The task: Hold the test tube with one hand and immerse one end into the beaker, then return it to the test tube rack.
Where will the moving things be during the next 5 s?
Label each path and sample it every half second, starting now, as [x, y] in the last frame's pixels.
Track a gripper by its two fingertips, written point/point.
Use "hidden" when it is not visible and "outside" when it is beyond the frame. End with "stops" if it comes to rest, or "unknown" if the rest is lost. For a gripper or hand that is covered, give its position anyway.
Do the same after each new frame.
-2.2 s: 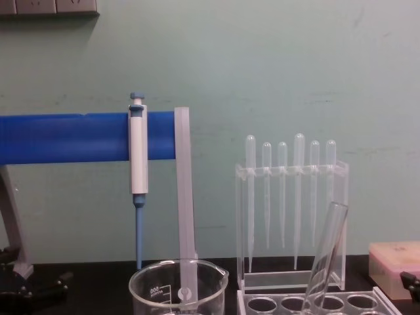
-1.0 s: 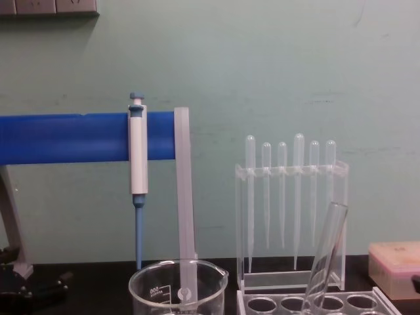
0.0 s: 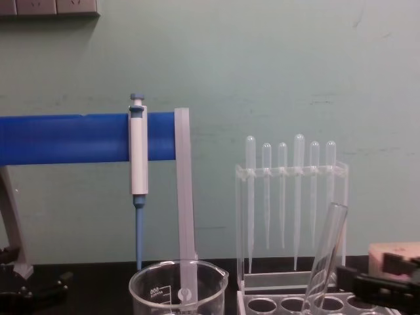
glass test tube: [318, 288] [318, 288] [318, 288] [317, 281] [317, 271] [314, 257] [301, 221] [297, 205] [299, 202] [301, 199] [300, 196]
right gripper: [340, 278]/[386, 263] [295, 246]/[341, 247] [289, 234]/[329, 240] [290, 227]/[322, 231] [292, 220]/[315, 220] [291, 207]/[306, 204] [274, 167]/[289, 164] [268, 149]/[282, 146] [269, 146]/[283, 143] [270, 143]/[284, 140] [269, 140]/[283, 138]

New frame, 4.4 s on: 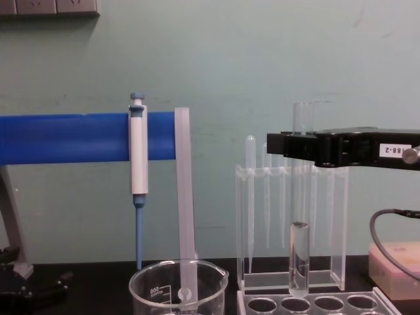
glass test tube: [301, 200] [300, 197] [299, 194] [246, 189] [194, 183] [179, 209] [178, 236] [177, 247] [176, 258] [175, 270] [177, 280]
right gripper: [270, 144]/[284, 141] [269, 140]/[283, 138] [268, 137]/[282, 135] [214, 133]/[229, 131] [161, 128]/[176, 126] [145, 155]/[161, 152] [145, 182]/[161, 176] [145, 194]/[161, 187] [144, 207]/[160, 200] [144, 220]/[160, 213] [146, 230]/[161, 222]

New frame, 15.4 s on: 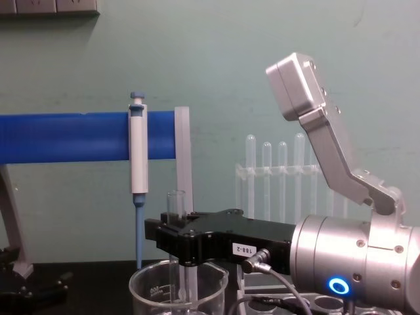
glass test tube: [179, 279] [179, 279] [179, 279] [179, 279] [179, 279] [177, 272] [172, 235] [171, 179] [238, 144] [326, 167] [320, 201]
right gripper: [148, 230]/[164, 222] [148, 230]/[164, 222] [148, 230]/[164, 222] [148, 230]/[164, 222] [148, 230]/[164, 222] [146, 223]/[162, 216] [139, 183]/[156, 177] [138, 124]/[155, 120] [207, 87]/[222, 85] [295, 110]/[310, 106] [291, 145]/[306, 140]

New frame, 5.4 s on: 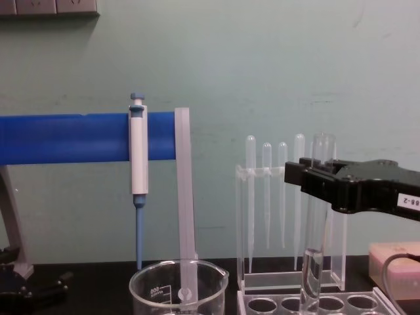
glass test tube: [315, 228] [312, 241] [306, 254] [305, 264] [306, 274] [308, 282] [306, 287] [306, 296] stops
right gripper: [288, 173]/[303, 167] [285, 186]/[299, 180] [278, 201]/[293, 196] [276, 214]/[291, 207] [276, 226]/[290, 218] [277, 232]/[294, 224] [270, 224]/[304, 209] [307, 195]/[355, 180] [376, 183]/[419, 171] [385, 218]/[419, 205] [394, 253]/[419, 239]

